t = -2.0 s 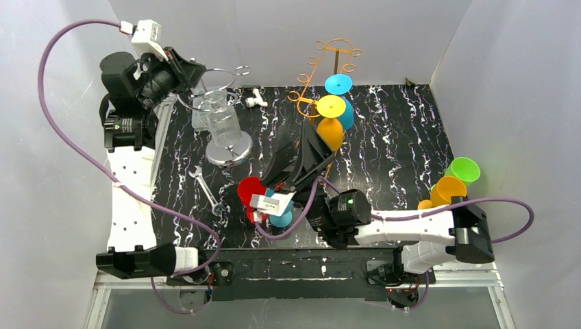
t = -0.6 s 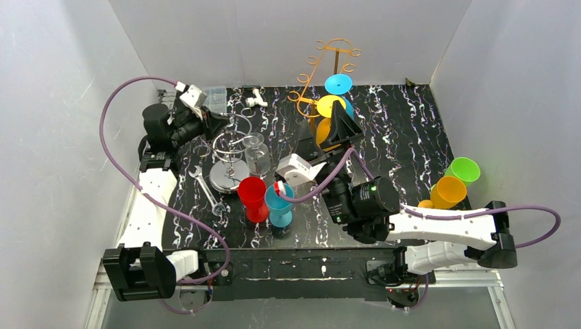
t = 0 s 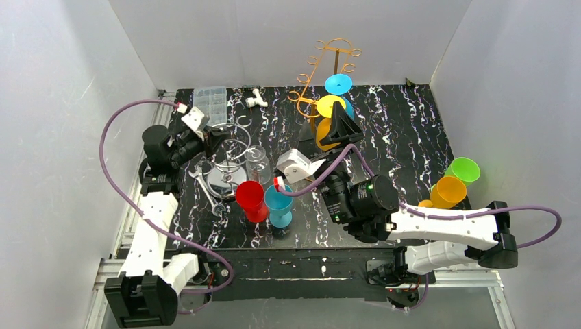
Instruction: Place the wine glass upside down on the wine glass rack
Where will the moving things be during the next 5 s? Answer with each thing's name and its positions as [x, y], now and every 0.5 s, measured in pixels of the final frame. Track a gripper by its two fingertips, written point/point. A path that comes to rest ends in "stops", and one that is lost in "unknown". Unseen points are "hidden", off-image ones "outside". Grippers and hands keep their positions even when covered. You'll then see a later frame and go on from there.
teal wine glass: [280, 205] [280, 205] [280, 205] [279, 205] [279, 205] [280, 205] [289, 204] [298, 182] [292, 142] [268, 131] [263, 128]
robot's left gripper: [228, 131]/[228, 131] [210, 116]/[224, 127] [198, 109]/[224, 128] [177, 100]/[210, 120] [181, 113]/[214, 136] [184, 115]/[216, 138] [188, 116]/[218, 142] [197, 118]/[224, 146] [211, 120]/[224, 136] [219, 116]/[226, 122] [222, 118]/[224, 119]
robot's right gripper: [304, 122]/[334, 103] [303, 124]/[332, 104] [298, 135]/[325, 112] [287, 189]/[308, 162] [292, 194]/[313, 175] [286, 199]/[305, 185] [300, 194]/[302, 193] [322, 171]/[322, 171] [306, 120]/[306, 120] [292, 112]/[292, 112] [283, 113]/[283, 113]

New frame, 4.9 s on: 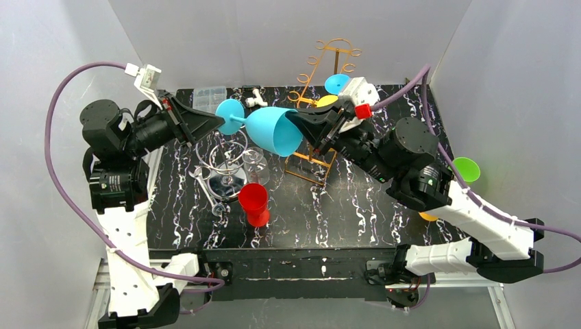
teal wine glass: [264, 127] [251, 138] [235, 151] [227, 155] [223, 154] [230, 145] [261, 152] [306, 198] [350, 219] [381, 220] [388, 220]
red wine glass: [254, 204] [254, 204] [254, 204] [254, 204] [254, 204] [254, 204] [254, 204] [238, 213] [215, 229] [210, 228] [210, 220]
robot's left gripper: [223, 119]/[223, 119] [217, 112]/[217, 112] [202, 119]/[202, 119] [203, 133]/[203, 133] [204, 137]/[204, 137] [188, 118]/[212, 147] [162, 88]/[201, 126] [168, 95]/[205, 128] [189, 118]/[218, 148] [193, 117]/[220, 147] [186, 106]/[215, 136]
robot's right gripper: [288, 112]/[288, 112] [266, 140]/[287, 110] [283, 176]/[295, 138] [230, 180]/[235, 145] [216, 186]/[218, 153] [217, 183]/[222, 152] [262, 126]/[287, 96] [328, 75]/[350, 65] [355, 103]/[389, 98] [394, 132]/[429, 139] [424, 168]/[454, 180]

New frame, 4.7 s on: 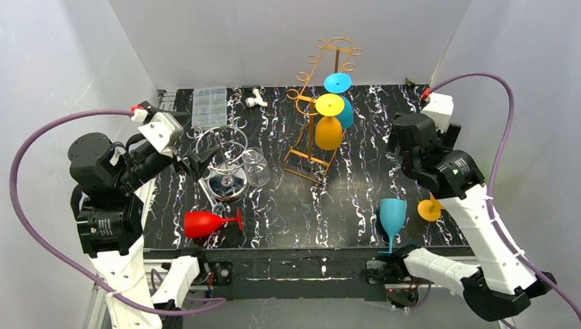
teal wine glass: [392, 221] [384, 220] [362, 218] [348, 216] [352, 216] stops
orange wine glass: [443, 195] [443, 195] [436, 170] [438, 126] [416, 80] [366, 56] [312, 59] [275, 73] [257, 85] [251, 92] [239, 115]
robot's left gripper: [191, 113]/[219, 143] [185, 105]/[215, 134] [184, 105]/[214, 134] [187, 109]/[216, 139] [207, 116]/[228, 145] [224, 91]/[239, 107] [224, 70]/[248, 81] [212, 78]/[236, 86] [222, 85]/[237, 85] [228, 90]/[233, 89] [219, 76]/[219, 76]
robot's right gripper: [401, 138]/[436, 147] [424, 171]/[454, 183] [429, 174]/[440, 180] [428, 163]/[428, 163] [466, 97]/[466, 97] [408, 56]/[408, 56] [371, 26]/[371, 26] [303, 48]/[303, 48] [272, 75]/[272, 75] [265, 81]/[265, 81] [251, 110]/[273, 94]

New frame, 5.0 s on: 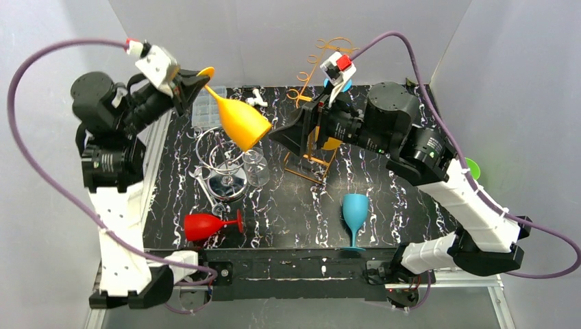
orange wine glass: [238, 116] [228, 138] [227, 152] [225, 150] [228, 141] [305, 105] [390, 65] [388, 64] [370, 68] [365, 69] [362, 72]
robot's left gripper: [209, 75]/[209, 75] [209, 107]/[209, 107] [212, 111]/[212, 111] [210, 109]/[210, 109] [185, 75]/[215, 115] [165, 57]/[206, 96] [164, 56]/[204, 88] [173, 50]/[209, 78] [182, 47]/[215, 73] stops
robot's right gripper: [269, 134]/[290, 115] [227, 148]/[238, 131] [211, 164]/[217, 145] [208, 169]/[214, 151] [213, 161]/[222, 142] [298, 66]/[324, 55] [387, 58]/[415, 60] [372, 61]/[396, 60] [361, 71]/[383, 69] [357, 69]/[378, 65] [352, 71]/[374, 67]

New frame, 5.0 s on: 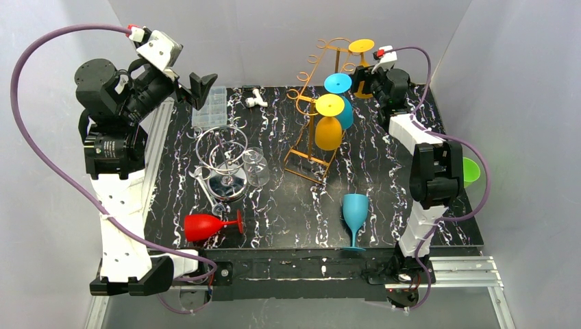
orange wine glass: [362, 72] [355, 71] [352, 70] [361, 78] [374, 90] stops
robot's left gripper: [182, 45]/[215, 73] [183, 46]/[215, 74] [184, 47]/[216, 76] [183, 50]/[216, 79] [178, 54]/[213, 84] [182, 58]/[215, 87] [187, 57]/[218, 85] [191, 65]/[220, 91] stops
robot's right gripper: [349, 74]/[370, 70] [341, 74]/[362, 69] [340, 75]/[363, 69] [359, 70]/[385, 65] [377, 71]/[404, 74] [399, 95]/[414, 113] [384, 93]/[392, 111] [366, 91]/[381, 107] [361, 88]/[380, 98] [353, 87]/[373, 93] [365, 94]/[379, 99]

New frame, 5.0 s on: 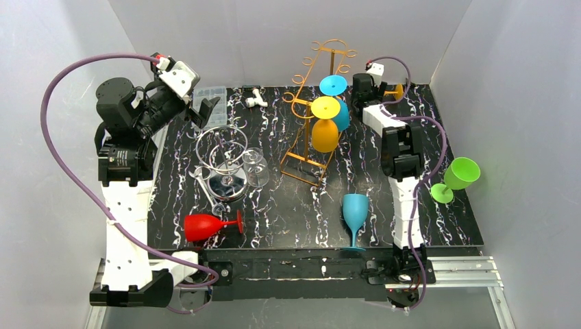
orange wine glass: [378, 93] [376, 86] [413, 59] [368, 66] [319, 74] [270, 83] [262, 92] [258, 101] [260, 111] [267, 107] [306, 63]
robot's left gripper: [190, 67]/[218, 95] [191, 67]/[219, 96] [193, 65]/[223, 92] [206, 62]/[230, 95] [211, 41]/[231, 71] [223, 47]/[232, 63] [234, 51]/[234, 51] [239, 64]/[239, 64] [239, 72]/[239, 72] [245, 77]/[245, 77] [235, 53]/[250, 88]
robot's right gripper: [362, 93]/[379, 98] [381, 101]/[381, 101] [419, 82]/[419, 82] [372, 58]/[372, 58] [299, 96]/[299, 96] [298, 95]/[298, 95] [278, 113]/[299, 92] [281, 140]/[290, 111] [264, 119]/[262, 93] [248, 136]/[245, 112] [248, 130]/[247, 110]

